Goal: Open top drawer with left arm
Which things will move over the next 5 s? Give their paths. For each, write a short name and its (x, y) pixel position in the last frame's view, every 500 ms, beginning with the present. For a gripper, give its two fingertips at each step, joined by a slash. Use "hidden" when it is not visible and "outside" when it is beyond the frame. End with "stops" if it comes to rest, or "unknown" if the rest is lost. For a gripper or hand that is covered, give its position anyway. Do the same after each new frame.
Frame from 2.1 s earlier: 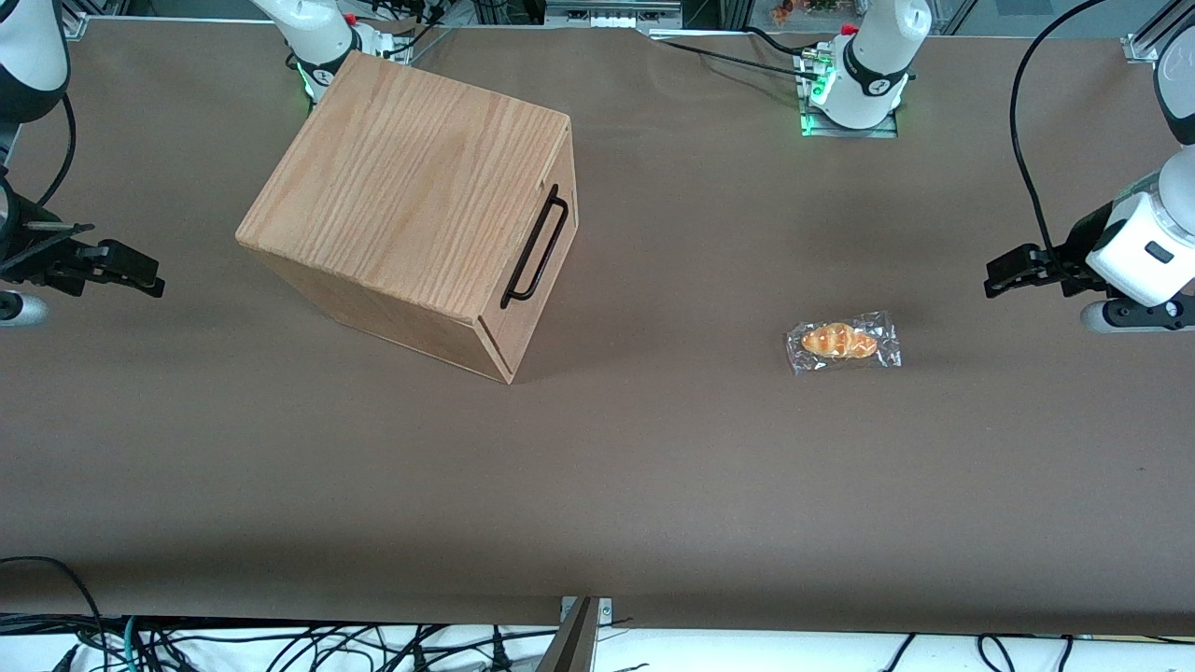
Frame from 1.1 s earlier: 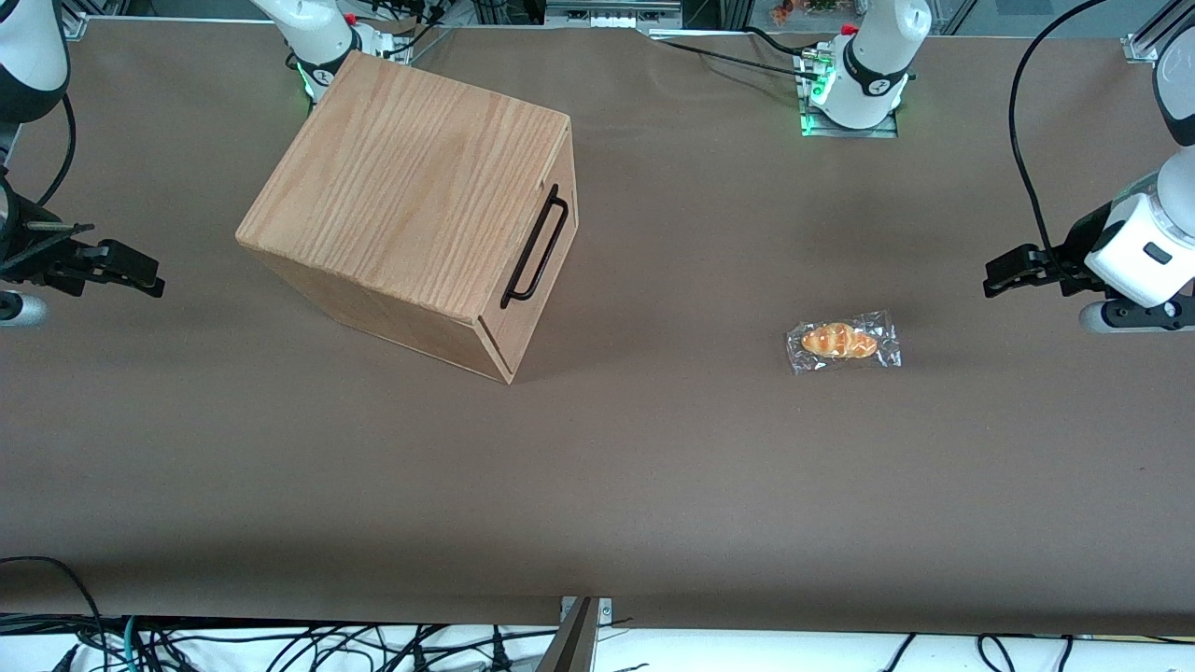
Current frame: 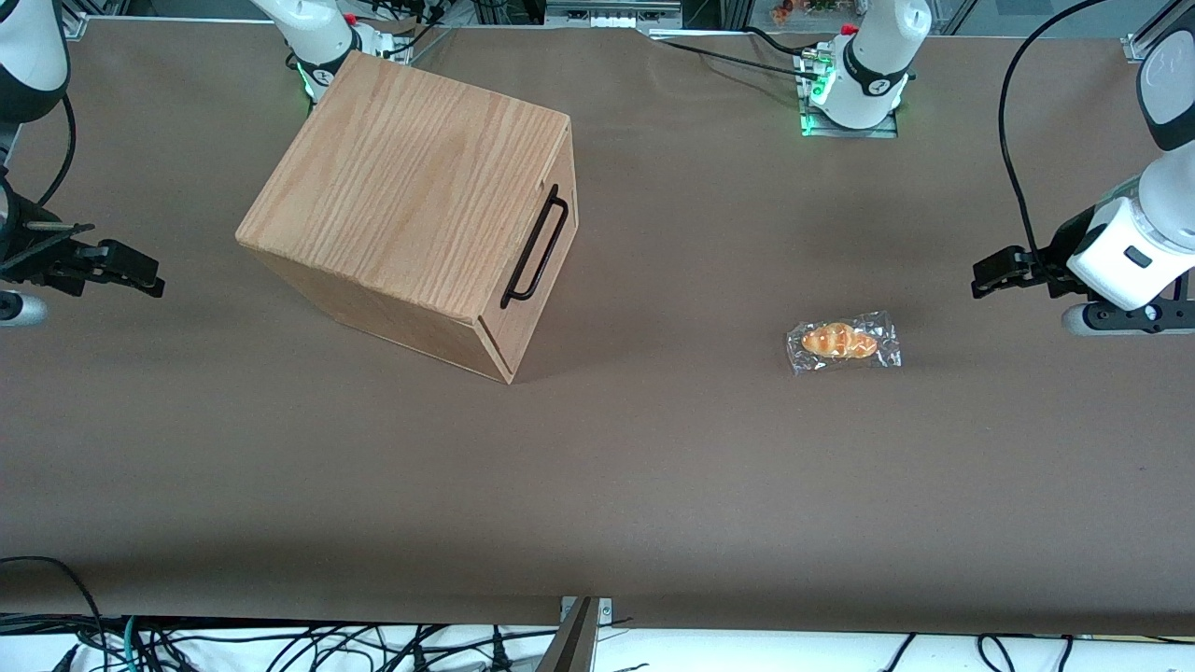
gripper: (978, 290)/(1050, 288) (926, 285)/(997, 282) (846, 269)/(915, 264) (771, 258)/(839, 251) (707, 251)/(774, 244) (651, 248)/(716, 242) (609, 249)/(673, 243) (575, 257)/(636, 253) (561, 255)/(621, 252) (551, 248)/(610, 247) (548, 246)/(606, 246)

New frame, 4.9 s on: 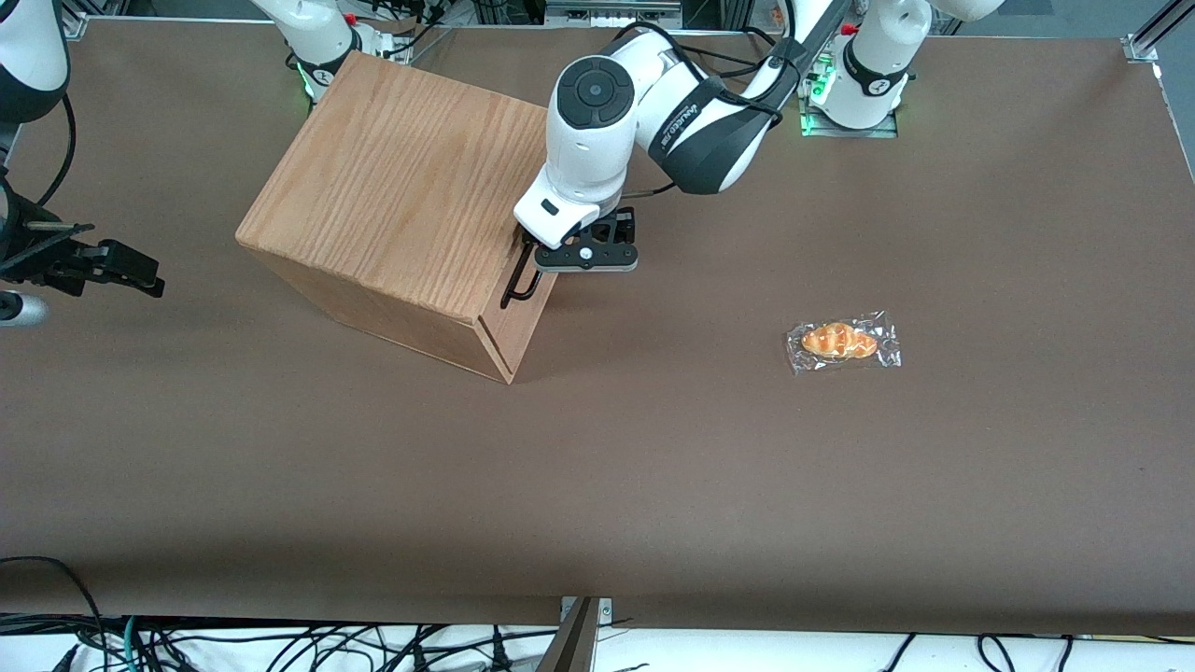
wooden top drawer with black handle: (435, 217) (435, 217) (435, 217) (435, 217) (435, 217) (435, 217) (440, 218) (446, 220) (453, 223) (468, 227) (484, 232)
gripper: (548, 247)/(607, 246) (547, 246)/(606, 246) (548, 246)/(606, 246) (548, 246)/(606, 247) (549, 246)/(607, 250) (549, 246)/(606, 251) (549, 246)/(606, 251) (554, 243)/(611, 250) (569, 247)/(627, 254) (584, 253)/(641, 261) (600, 260)/(658, 268)

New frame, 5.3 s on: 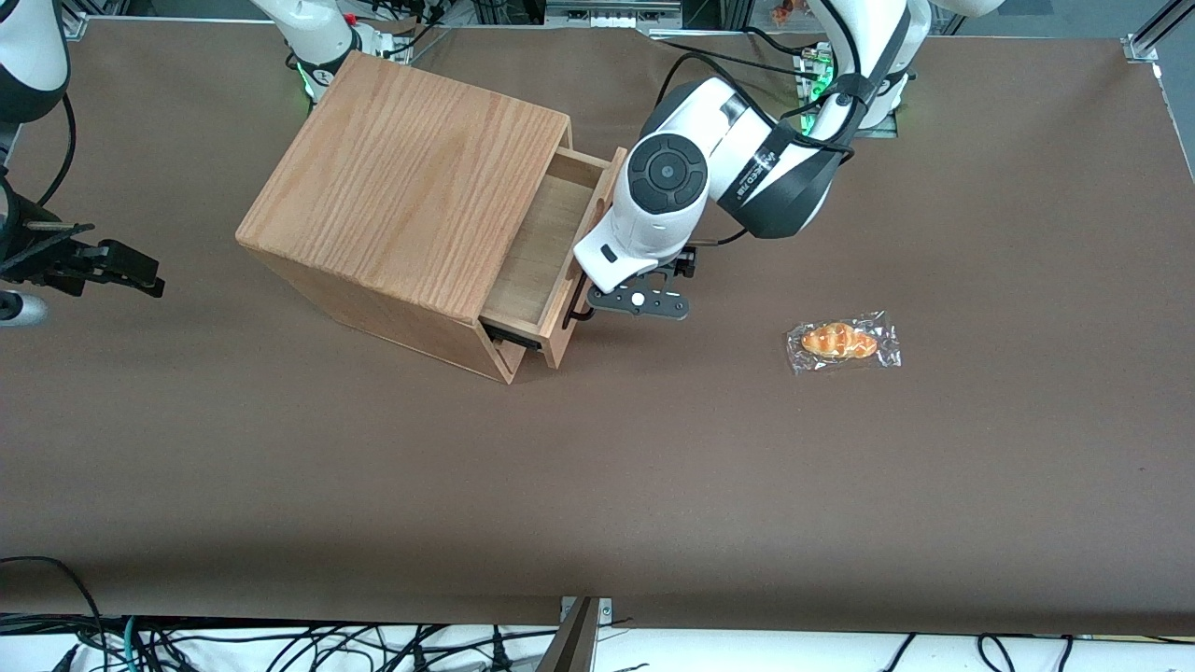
wooden top drawer with black handle: (493, 235) (492, 235) (491, 235) (498, 237) (508, 240) (512, 242) (526, 246) (539, 250) stops
gripper: (608, 262)/(666, 270) (609, 260)/(667, 268) (606, 256)/(664, 265) (615, 258)/(671, 269) (627, 262)/(684, 274) (632, 262)/(688, 275) (645, 266)/(702, 280) (664, 272)/(721, 285) (665, 263)/(723, 278) (704, 281)/(766, 291) (789, 305)/(855, 306)

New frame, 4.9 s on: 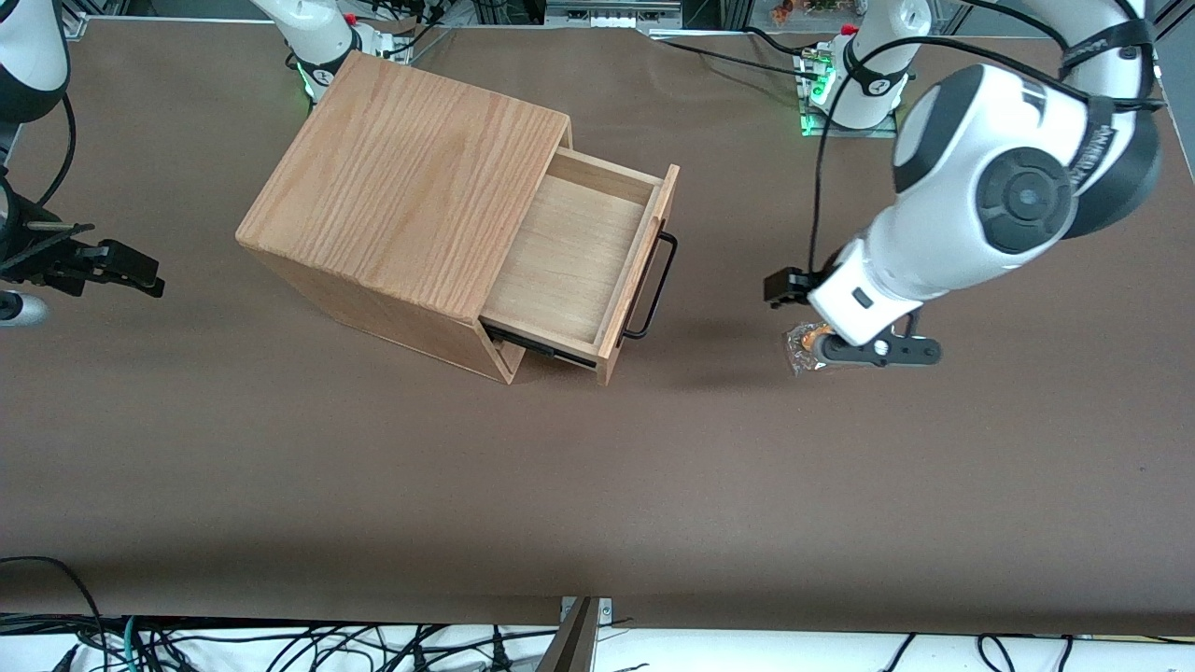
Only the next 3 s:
gripper: (773, 298)/(839, 302) (859, 323)/(925, 318) (949, 335)/(1018, 327) (1016, 328)/(1091, 329) (1038, 344)/(1113, 346) (1028, 345)/(1103, 348) (1009, 342)/(1083, 353)

